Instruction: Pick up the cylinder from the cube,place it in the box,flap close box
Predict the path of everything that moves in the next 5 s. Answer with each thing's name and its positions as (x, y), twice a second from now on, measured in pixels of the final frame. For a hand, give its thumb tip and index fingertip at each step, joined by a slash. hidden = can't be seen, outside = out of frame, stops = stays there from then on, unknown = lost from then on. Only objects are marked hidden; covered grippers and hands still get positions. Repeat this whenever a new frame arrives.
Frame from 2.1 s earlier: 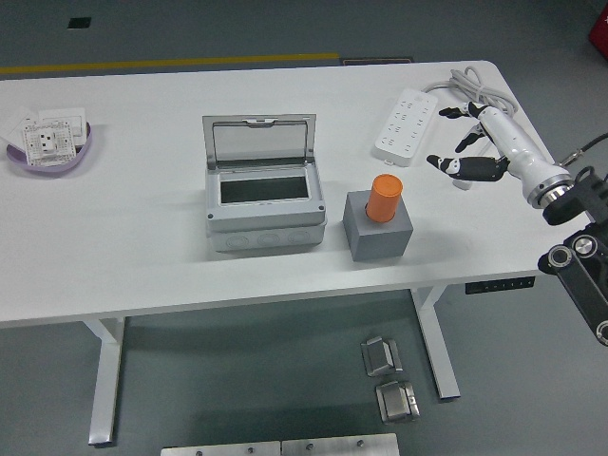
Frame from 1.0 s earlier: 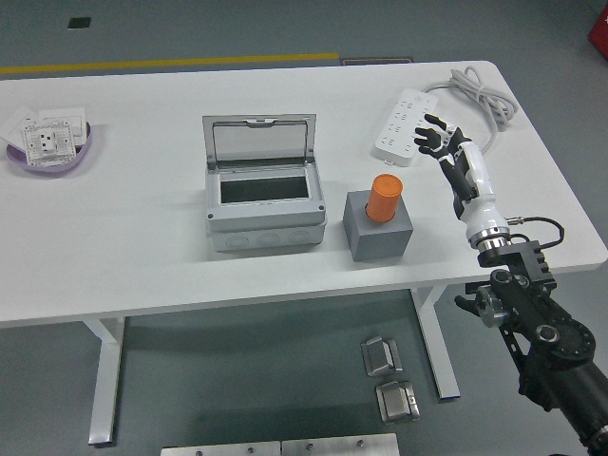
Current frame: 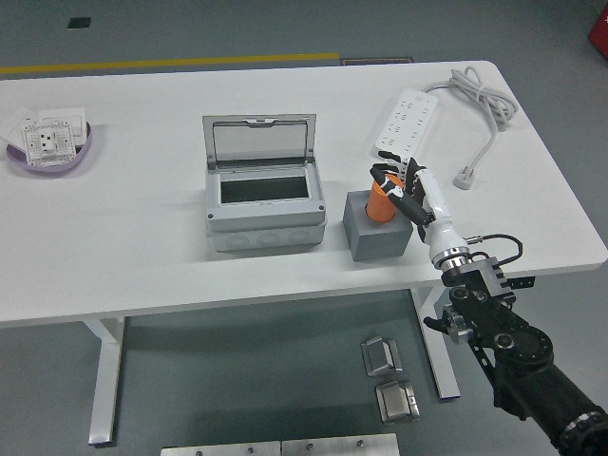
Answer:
orange cylinder: (384, 198) (384, 198) (384, 198) (383, 198) (384, 196) (374, 178) (340, 155) (293, 149) (286, 148) (289, 148) (293, 150)
black and white robot hand: (372, 170)/(379, 153) (354, 189)/(370, 157) (353, 195)/(370, 159) (363, 190)/(367, 166) (366, 185)/(364, 168) (354, 170)/(349, 157) (315, 153)/(308, 142) (264, 151)/(256, 147) (257, 150)/(248, 149) (261, 151)/(253, 151) (263, 154)/(256, 155)
human hand on the left: outside (45, 76)/(33, 83) (72, 76)/(64, 86) (97, 76)/(90, 89) (129, 74)/(121, 85) (161, 72)/(151, 81) (160, 73)/(152, 84) (160, 73)/(151, 84) (157, 72)/(148, 81) stops
human hand on the right: outside outside outside (247, 63)/(254, 66) (264, 65)/(275, 67) outside outside outside outside (252, 128)/(249, 152) (254, 131)/(253, 156)

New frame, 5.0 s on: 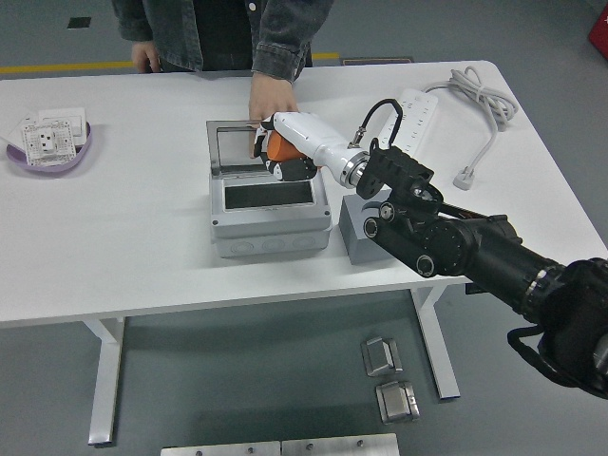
orange cylinder: (293, 150) (298, 153) (298, 152) (259, 202) stops
transparent box lid: (264, 145) (264, 145) (264, 145) (264, 145) (264, 145) (264, 145) (264, 145) (264, 148) (266, 161) (267, 170) (268, 184)
black and white robot hand: (263, 154)/(256, 155) (269, 158)/(261, 158) (267, 157)/(252, 134) (262, 163)/(250, 121) (224, 165)/(210, 118) (230, 119)/(225, 64) (275, 111)/(275, 63) (269, 141)/(262, 102) (235, 174)/(222, 134) (225, 203)/(211, 163) (230, 207)/(219, 166)
human hand on the left: (157, 71)/(145, 77) (158, 71)/(146, 77) (158, 71)/(146, 77) (158, 71)/(146, 77) (158, 71)/(146, 77) (157, 70)/(145, 76) (157, 70)/(145, 76) (156, 70)/(145, 75) (159, 70)/(146, 74) (160, 70)/(146, 74) (160, 59)/(149, 63)
human hand on the right: (254, 131)/(253, 156) (253, 131)/(253, 158) (254, 131)/(254, 158) (254, 131)/(254, 158) (254, 131)/(254, 158) (254, 131)/(254, 158) (253, 131)/(253, 158) (253, 131)/(252, 157) (252, 123)/(251, 149) (252, 117)/(252, 150) (253, 118)/(253, 152)

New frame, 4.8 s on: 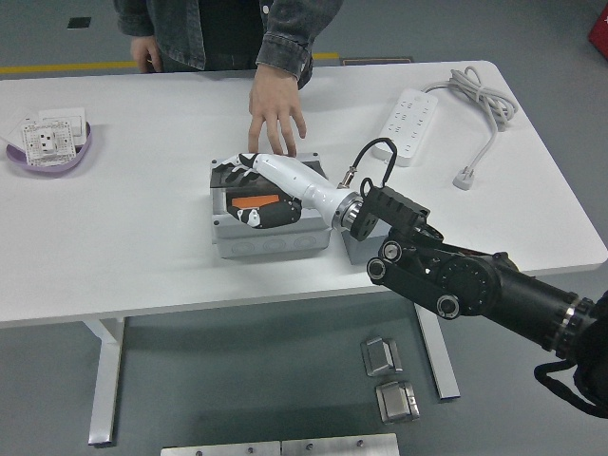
transparent box lid: (268, 176) (267, 195) (267, 207) stops
black and white robot hand: (228, 208)/(217, 167) (234, 205)/(222, 165) (264, 190)/(253, 149) (333, 157)/(332, 112) (422, 180)/(451, 132) (472, 175)/(501, 136) (510, 166)/(494, 144) (517, 161)/(476, 146) (521, 152)/(479, 138) (539, 139)/(496, 124) (552, 133)/(516, 116)
human hand on the left: (160, 70)/(145, 73) (160, 42)/(155, 49) (135, 17)/(135, 26) outside outside outside outside outside outside outside outside
human hand on the right: (253, 118)/(253, 153) (253, 118)/(253, 151) (235, 93)/(238, 116) (151, 53)/(159, 60) outside outside outside outside outside outside outside

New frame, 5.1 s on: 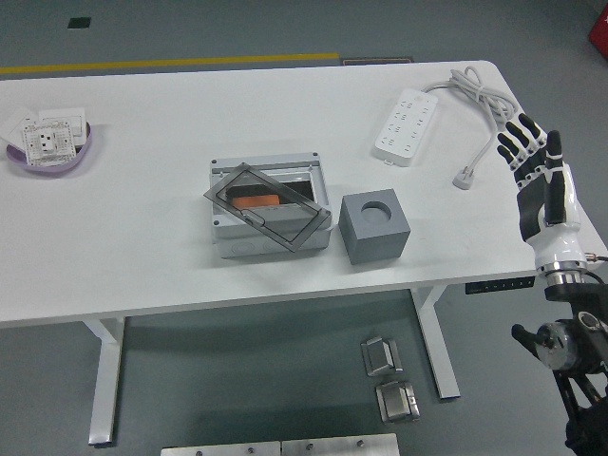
black and white robot hand: (554, 132)/(521, 115) (579, 119)/(553, 101) (576, 103)/(554, 85) (556, 97)/(543, 77) (601, 87)/(598, 69) (599, 98)/(596, 83) (542, 111)/(540, 98) (453, 129)/(455, 116) (391, 143)/(397, 123) (353, 173)/(362, 144) (345, 188)/(352, 154)

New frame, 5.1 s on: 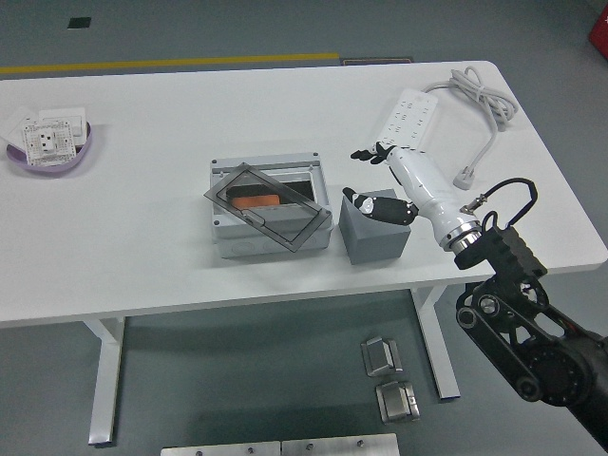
black and white robot hand: (345, 190)/(351, 156) (368, 174)/(378, 141) (401, 156)/(413, 123) (443, 130)/(457, 100) (489, 98)/(504, 70) (483, 94)/(499, 65) (504, 96)/(518, 73) (491, 108)/(502, 87) (477, 120)/(487, 101) (468, 121)/(479, 101) (468, 123)/(480, 101)

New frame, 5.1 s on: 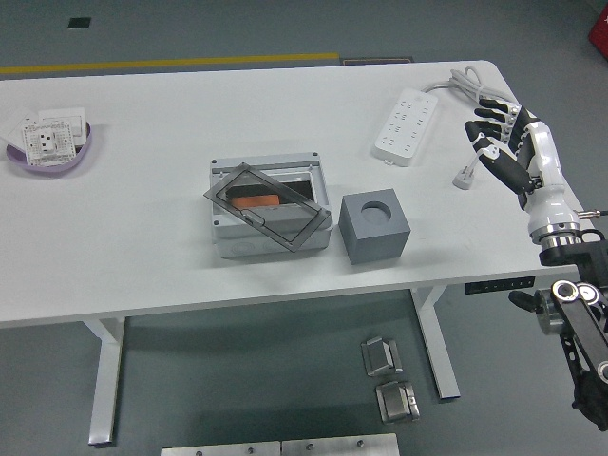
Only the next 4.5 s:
black and white robot hand: (468, 123)/(481, 102) (470, 125)/(483, 105) (471, 129)/(483, 109) (469, 132)/(479, 112) (460, 150)/(470, 122) (423, 164)/(435, 125) (388, 161)/(395, 133) (365, 171)/(367, 148) (323, 162)/(311, 149) (297, 153)/(282, 146)

